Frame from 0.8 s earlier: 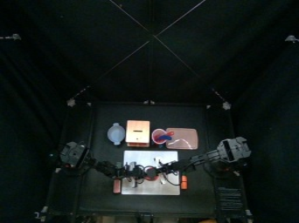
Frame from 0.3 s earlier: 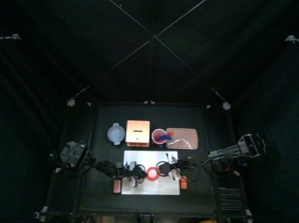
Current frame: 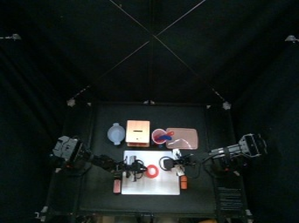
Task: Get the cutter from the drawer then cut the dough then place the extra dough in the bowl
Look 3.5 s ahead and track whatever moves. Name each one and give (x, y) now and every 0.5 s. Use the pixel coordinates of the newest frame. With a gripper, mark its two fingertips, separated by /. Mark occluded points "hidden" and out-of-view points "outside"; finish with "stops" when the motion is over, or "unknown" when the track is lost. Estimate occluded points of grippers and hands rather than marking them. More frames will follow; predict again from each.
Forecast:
red dough ring: (152, 171) (150, 171) (149, 171) (149, 171) (149, 168) (146, 161) (133, 142) (121, 136)
robot's left gripper: (147, 165)/(146, 172) (145, 165)/(145, 171) (148, 161)/(147, 170) (149, 160)/(149, 168) (149, 160)/(148, 166) (147, 157)/(146, 163) (126, 131)/(128, 137) (115, 127)/(118, 133)
robot's right gripper: (167, 165)/(167, 164) (166, 169)/(165, 160) (163, 169)/(163, 160) (164, 170)/(163, 162) (164, 170)/(163, 162) (165, 170)/(164, 161) (162, 168)/(161, 159) (159, 167)/(158, 158)

